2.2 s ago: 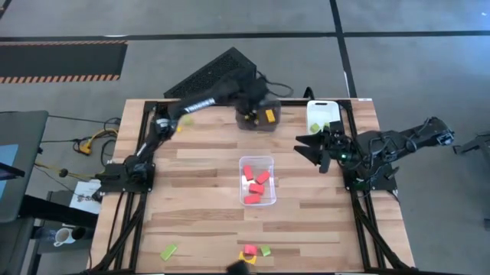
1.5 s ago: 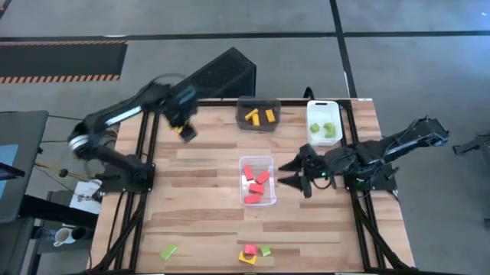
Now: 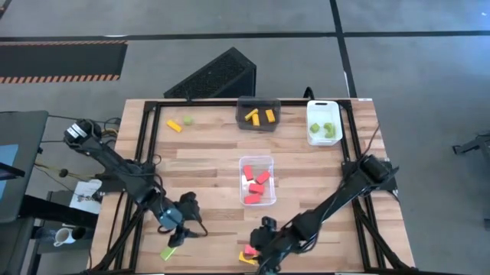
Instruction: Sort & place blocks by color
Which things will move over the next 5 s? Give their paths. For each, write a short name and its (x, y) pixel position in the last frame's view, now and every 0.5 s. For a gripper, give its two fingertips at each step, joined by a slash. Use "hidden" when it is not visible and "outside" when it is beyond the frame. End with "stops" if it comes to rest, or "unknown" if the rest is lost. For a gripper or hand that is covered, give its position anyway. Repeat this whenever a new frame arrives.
red block: (250, 250) (250, 250) hidden hidden hidden hidden hidden (248, 180) stops
long green block: (168, 251) (168, 251) (168, 251) (168, 251) (168, 251) hidden hidden hidden hidden (174, 249) (184, 244)
robot's left gripper: (202, 222)/(199, 236) (200, 223)/(195, 238) (201, 220)/(198, 235) (203, 216)/(201, 231) (203, 215)/(201, 230) (207, 211)/(206, 225) (204, 209)/(207, 221) (172, 239)/(180, 247) (161, 254)/(170, 261) (163, 249)/(172, 256) (172, 251)/(175, 253)
robot's right gripper: (252, 260)/(254, 243) (245, 256)/(249, 240) (246, 257)/(249, 241) (245, 252)/(247, 239) (241, 239)/(242, 233) (242, 183)/(244, 176) (254, 184)/(256, 171) (260, 183)/(262, 167) (268, 201)/(270, 185) (271, 202)/(274, 186) (278, 202)/(280, 186)

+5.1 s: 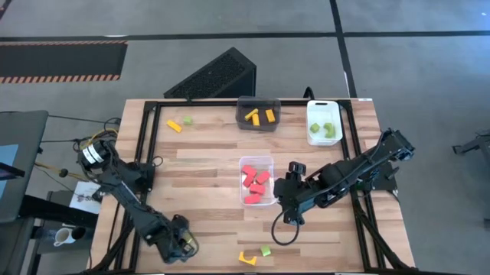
long green block: (186, 243) (225, 190) (262, 141) (291, 116) (309, 114) (315, 120) (318, 126) (320, 128) stops
robot's left gripper: (179, 246)/(182, 249) (219, 209)/(222, 214) (259, 139)/(261, 143) (289, 122)/(290, 123) (308, 114)/(310, 116) (315, 123)/(317, 127) (314, 121)/(317, 127) (309, 116)/(313, 127) (287, 107)/(291, 117) (228, 85)/(234, 96) (184, 99)/(192, 106)
robot's right gripper: (280, 203)/(282, 186) (295, 196)/(296, 179) (301, 178)/(305, 166) (299, 170)/(305, 160) (297, 160)/(305, 151) (296, 153)/(305, 146) (296, 151)/(305, 144) (296, 148)/(305, 141) (301, 151)/(307, 142) (300, 156)/(305, 145) (294, 160)/(300, 149)

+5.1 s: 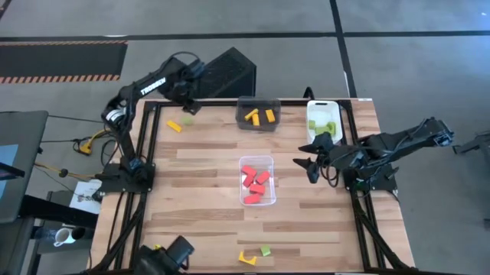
long yellow block: (174, 126) (174, 126) (174, 126) (174, 126) (174, 127) (175, 127) hidden hidden (243, 99) (247, 103) (250, 107)
robot's left gripper: (177, 105)/(186, 112) (167, 120)/(177, 122) (171, 127)/(181, 124) (170, 130)/(179, 124) (176, 136)/(184, 130) (174, 134)/(182, 128) (177, 131)/(180, 129) (176, 121)/(179, 120) (223, 101)/(226, 100) (258, 112)/(260, 111) (245, 99)/(254, 100)
robot's right gripper: (293, 160)/(298, 149) (288, 153)/(295, 143) (287, 160)/(294, 150) (288, 166)/(294, 155) (290, 173)/(296, 161) (292, 175)/(297, 164) (292, 175)/(297, 164) (293, 173)/(299, 161) (292, 170)/(297, 158) (291, 171)/(297, 160) (292, 175)/(298, 164)

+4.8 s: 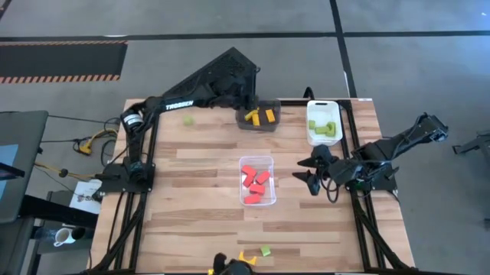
robot's left gripper: (248, 104)/(254, 104) (240, 106)/(250, 110) (209, 139)/(216, 149) (199, 179)/(200, 189) (206, 196)/(205, 207) (209, 197)/(209, 207) (209, 198)/(208, 209) (208, 199)/(207, 209) (208, 197)/(207, 208) (209, 193)/(209, 204) (209, 189)/(213, 197)
robot's right gripper: (292, 174)/(298, 163) (294, 183)/(298, 171) (282, 211)/(282, 196) (268, 246)/(265, 229) (267, 257)/(266, 242) (261, 253)/(270, 241) (262, 254)/(273, 245) (261, 255)/(273, 247) (266, 244)/(271, 241) (282, 197)/(287, 192) (310, 130)/(315, 127)

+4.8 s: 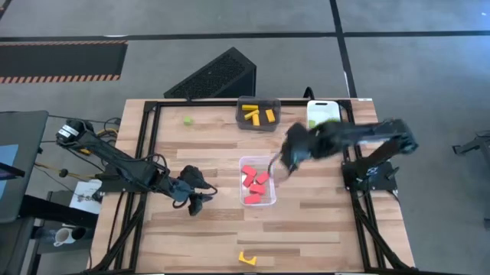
robot's left gripper: (210, 188)/(212, 198) (210, 183)/(215, 189) (211, 176)/(217, 181) (200, 152)/(207, 157) (183, 126)/(191, 126) (180, 116)/(191, 119) (181, 118)/(194, 122) (183, 116)/(195, 120) (182, 119)/(194, 122) (184, 120)/(192, 122) (186, 121)/(190, 122)
robot's right gripper: (294, 149)/(300, 144) (322, 120)/(328, 118) (320, 121)/(330, 115) (305, 129)/(315, 125) (289, 152)/(298, 146) (287, 164)/(296, 159) (287, 167)/(296, 161) (288, 164)/(298, 158) stops

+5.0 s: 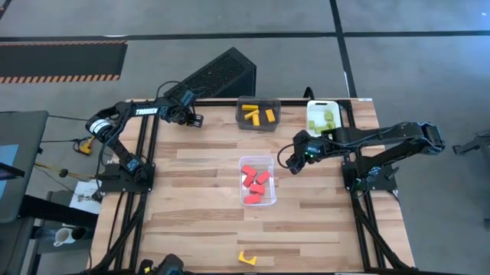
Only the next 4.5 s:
green cube: hidden hidden hidden (252, 140) (252, 137) (253, 134) (253, 134) (262, 131) hidden hidden
robot's left gripper: (186, 120)/(190, 121) (209, 123)/(213, 124) (248, 132)/(249, 132) (252, 142)/(252, 141) (253, 139)/(252, 138) (253, 136)/(253, 135) (253, 136)/(253, 135) (250, 130)/(250, 130) (242, 146)/(246, 149) (244, 154)/(247, 158)
robot's right gripper: (288, 162)/(297, 156) (290, 162)/(298, 155) (281, 152)/(283, 141) (263, 148)/(265, 132) (253, 144)/(258, 129) (249, 141)/(254, 127) (247, 138)/(250, 130) (272, 132)/(275, 126) (314, 124)/(321, 121) (316, 125)/(329, 120)

